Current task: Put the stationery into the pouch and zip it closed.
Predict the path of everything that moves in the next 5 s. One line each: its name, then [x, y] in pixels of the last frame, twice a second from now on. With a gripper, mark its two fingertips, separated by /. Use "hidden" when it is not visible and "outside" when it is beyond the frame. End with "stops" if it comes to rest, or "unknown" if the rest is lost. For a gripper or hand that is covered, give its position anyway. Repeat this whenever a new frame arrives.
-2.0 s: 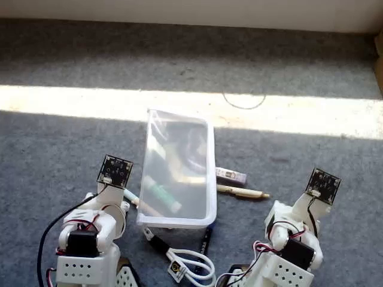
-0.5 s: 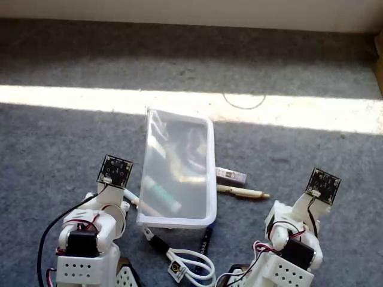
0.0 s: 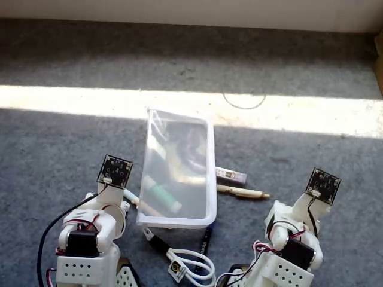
translucent zipper pouch: [178, 170] [178, 170] [178, 170] [178, 170] [178, 170] [178, 170] [178, 170] [178, 170] [178, 169] [180, 148] [183, 132]
pastel blue and peach pen: [140, 203] [140, 203] [140, 203] [140, 203] [140, 203] [140, 203] [140, 203] [140, 203] [140, 203] [141, 201] [147, 194]
left gripper: [105, 207]/[110, 208] [111, 207]/[116, 208] [91, 205]/[96, 206] [90, 205]/[95, 205] [89, 205]/[94, 205] [89, 204]/[93, 205] [89, 204]/[93, 205] [89, 204]/[93, 205] [84, 204]/[89, 205] stops
right gripper: [293, 216]/[298, 218] [293, 216]/[298, 218] [283, 210]/[288, 212] [269, 197]/[273, 197] [254, 183]/[258, 182] [228, 189]/[234, 187] [199, 208]/[206, 205] [188, 227]/[193, 224] [187, 227]/[191, 224] [190, 205]/[195, 202] [191, 186]/[196, 183]

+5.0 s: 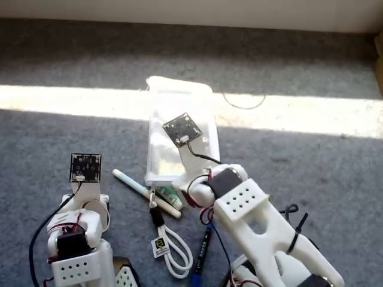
translucent zipper pouch: [183, 132] [183, 132] [183, 132] [183, 133] [184, 135] [186, 133] [188, 127] [189, 125] [192, 129] stops
left gripper: [84, 204]/[89, 205] [84, 204]/[89, 205] [84, 204]/[89, 205] [84, 204]/[89, 205] [84, 204]/[89, 205] [88, 196]/[99, 196] [97, 174]/[125, 173] [112, 159]/[150, 160] [121, 157]/[159, 160] stops
right gripper: [191, 186]/[196, 183] [171, 204]/[184, 196] [154, 219]/[175, 208] [154, 223]/[174, 212] [160, 222]/[171, 216] [164, 213]/[171, 209] [166, 192]/[172, 188] [168, 180]/[174, 177] [173, 188]/[179, 184] [177, 188]/[183, 185] [177, 188]/[183, 185]

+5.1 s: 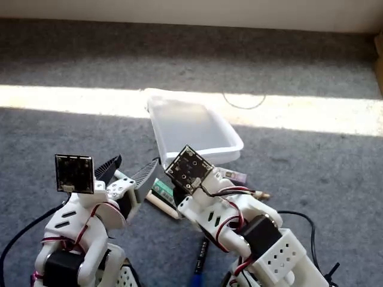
translucent zipper pouch: [193, 128] [194, 125] [194, 126] [193, 125] [187, 123] [179, 123] [175, 123] [173, 122] [174, 123] [177, 124] [186, 127]
left gripper: [120, 155]/[159, 158] [124, 157]/[163, 161] [135, 156]/[171, 164] [134, 156]/[167, 162] [133, 156]/[154, 158] [136, 157]/[140, 157] [134, 156]/[137, 156] [130, 154]/[134, 154] [130, 154]/[133, 154] [128, 154]/[140, 154] [125, 154]/[157, 156]
right gripper: [177, 188]/[183, 185] [178, 182]/[184, 179] [177, 186]/[183, 182] [177, 189]/[183, 185] [181, 189]/[187, 186] [190, 182]/[197, 178] [205, 174]/[212, 171] [220, 164]/[227, 162] [227, 157]/[234, 155] [231, 158]/[238, 156] [229, 162]/[237, 159]

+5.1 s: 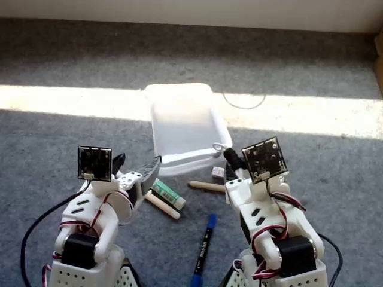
translucent zipper pouch: [187, 128] [187, 128] [184, 128] [181, 126] [174, 133] [165, 139] [156, 138] [151, 137] [144, 137] [139, 137] [138, 138]
left gripper: [124, 154]/[160, 157] [131, 162]/[168, 167] [129, 157]/[166, 163] [130, 151]/[155, 160] [127, 153]/[140, 159] [122, 155]/[126, 157] [112, 146]/[116, 147] [104, 135]/[108, 137] [95, 132]/[99, 133] [91, 132]/[95, 133] [91, 132]/[95, 133]
right gripper: [229, 163]/[237, 160] [227, 163]/[235, 160] [224, 165]/[231, 162] [222, 166]/[229, 163] [223, 164]/[243, 160] [227, 162]/[260, 155] [233, 159]/[270, 153] [231, 158]/[268, 151] [228, 163]/[263, 154] [222, 176]/[254, 162] [220, 185]/[249, 169]

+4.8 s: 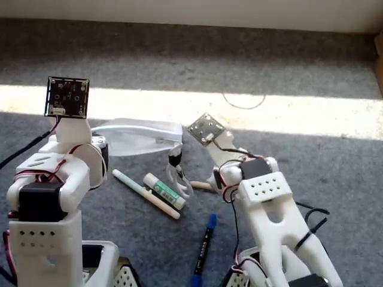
translucent zipper pouch: [139, 137] [138, 139] [138, 138] [138, 138] [138, 138] [137, 137] [136, 137] [135, 136] [135, 134] [139, 130] [157, 115]
left gripper: [91, 132]/[95, 133] [91, 132]/[95, 133] [91, 132]/[95, 133] [91, 132]/[95, 133] [91, 132]/[95, 133] [90, 132]/[94, 133] [89, 132]/[93, 133] [89, 131]/[93, 132] [89, 129]/[93, 130] [93, 123]/[97, 124] [114, 103]/[119, 105]
right gripper: [220, 183]/[250, 167] [220, 188]/[247, 172] [221, 186]/[249, 171] [225, 186]/[253, 173] [232, 187]/[258, 176] [230, 188]/[253, 179] [230, 189]/[246, 182] [230, 188]/[242, 182] [228, 186]/[241, 180] stops

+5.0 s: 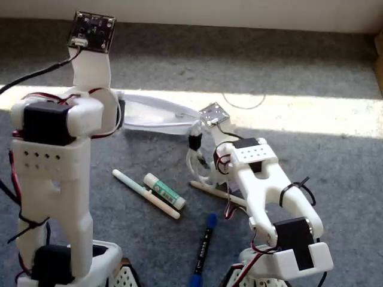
translucent zipper pouch: [157, 115] [148, 112] stops
small purple box: [233, 181] [237, 177] hidden hidden hidden [201, 135] [190, 121] [176, 105] [163, 99] [152, 96] [148, 97]
left gripper: [114, 103]/[119, 105] [105, 100]/[109, 101] [105, 100]/[109, 101] [107, 100]/[111, 101] stops
right gripper: [227, 185]/[240, 179] [231, 180]/[243, 174] [232, 165]/[246, 160] [229, 150]/[243, 145] [209, 140]/[225, 135] [190, 130]/[206, 124] [176, 117]/[193, 107] [163, 104]/[181, 92] [153, 97]/[169, 87] [142, 93]/[158, 84] [138, 94]/[153, 85]

